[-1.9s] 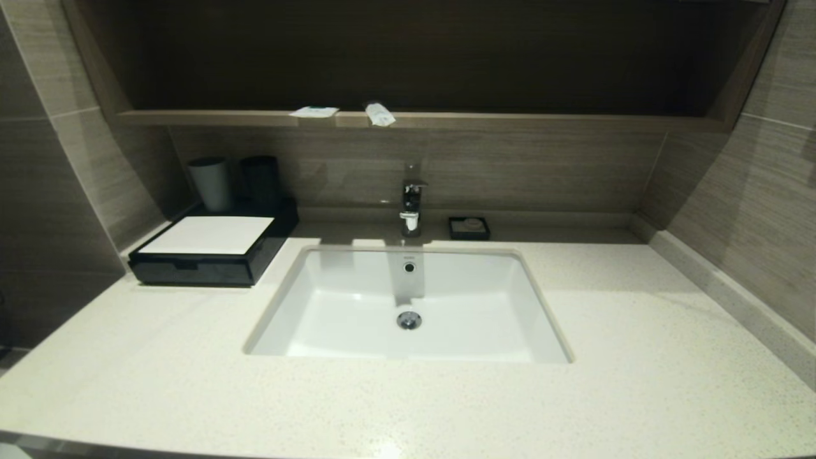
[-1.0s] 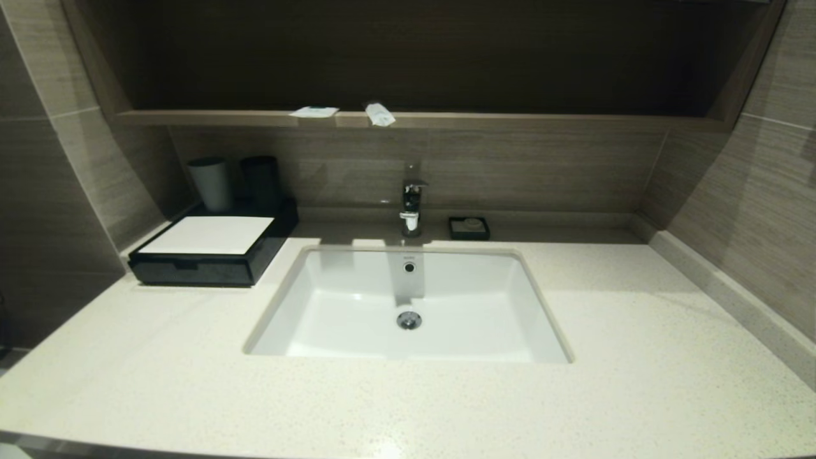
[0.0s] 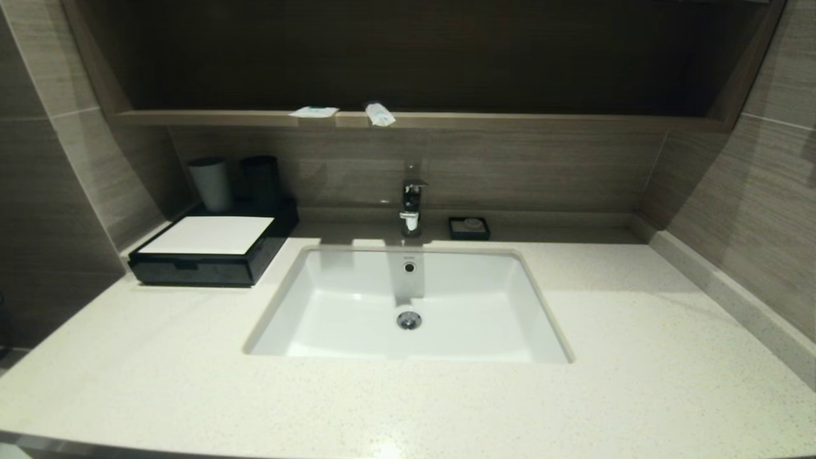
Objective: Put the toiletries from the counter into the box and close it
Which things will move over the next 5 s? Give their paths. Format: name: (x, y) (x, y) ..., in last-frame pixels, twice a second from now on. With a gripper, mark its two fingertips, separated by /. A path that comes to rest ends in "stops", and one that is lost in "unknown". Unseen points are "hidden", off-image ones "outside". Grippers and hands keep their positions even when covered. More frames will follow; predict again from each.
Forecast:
robot's left gripper: outside outside outside outside outside outside outside (14, 274)/(17, 275) (132, 243)/(134, 243) (184, 241)/(186, 241) (172, 254)/(173, 254)

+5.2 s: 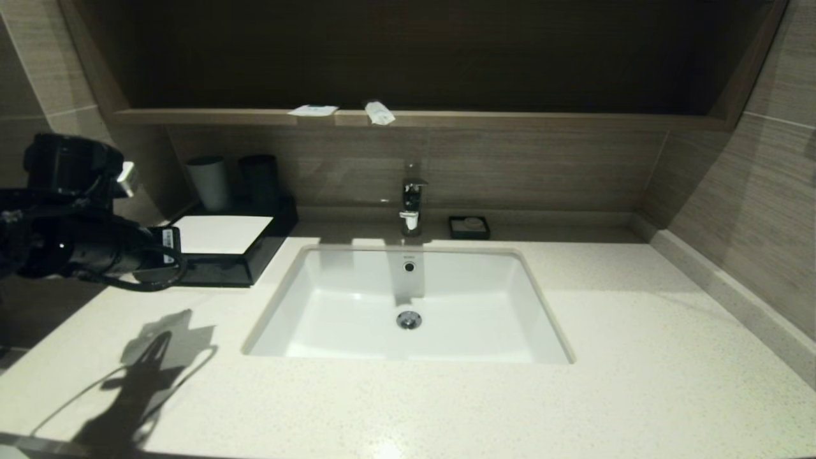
robot's left gripper: (161, 255)/(163, 255) (156, 254)/(158, 254) (155, 253)/(157, 253) (169, 259)/(171, 259) (173, 264)/(174, 264) (173, 260)/(174, 260) (168, 263)/(169, 262) (168, 266)/(170, 266) (175, 262)/(177, 262) (170, 268)/(172, 267) (173, 269)/(175, 269)

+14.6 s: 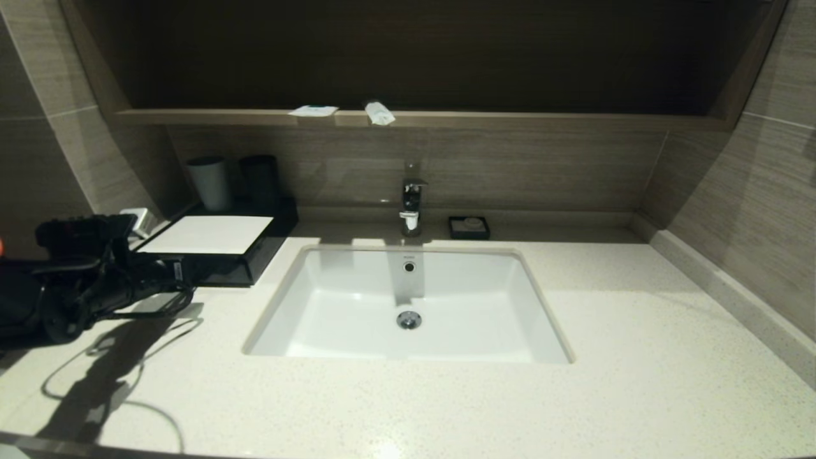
black box drawer: (207, 252) (207, 252) (207, 252) (207, 252) (205, 255) (202, 258) (199, 261) (194, 267) (187, 275) (180, 283) (176, 287)
robot's left gripper: (189, 268)/(191, 268) (190, 268)/(191, 268) (189, 268)/(190, 268) (190, 272)/(191, 272) (189, 275)/(191, 275) (187, 279)/(189, 279) (186, 283)/(187, 283) (181, 288)/(182, 288) (172, 297)/(173, 298) (162, 304)/(163, 304) (150, 309)/(151, 309)

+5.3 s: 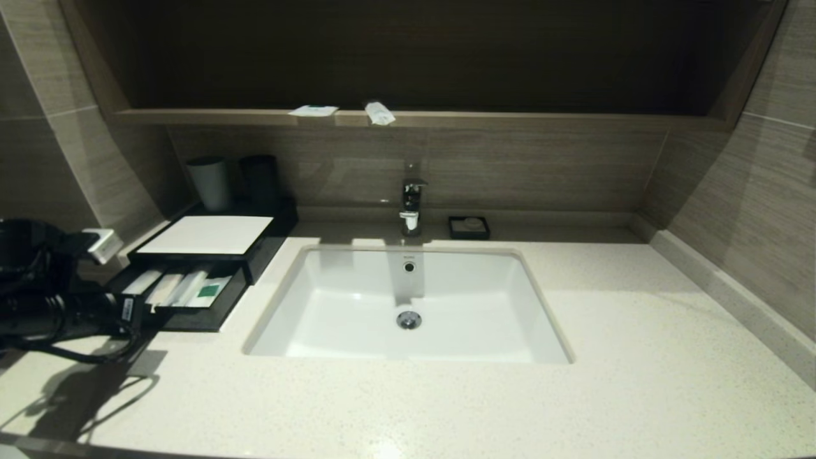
robot's left gripper: (147, 311)/(148, 311) (142, 306)/(144, 306) (142, 292)/(144, 293) (134, 236)/(136, 236) (161, 147)/(163, 146) (205, 91)/(206, 91) (255, 81)/(256, 81) (309, 80)/(310, 80) (353, 91)/(354, 90) (369, 105)/(385, 103) (354, 114)/(397, 114)

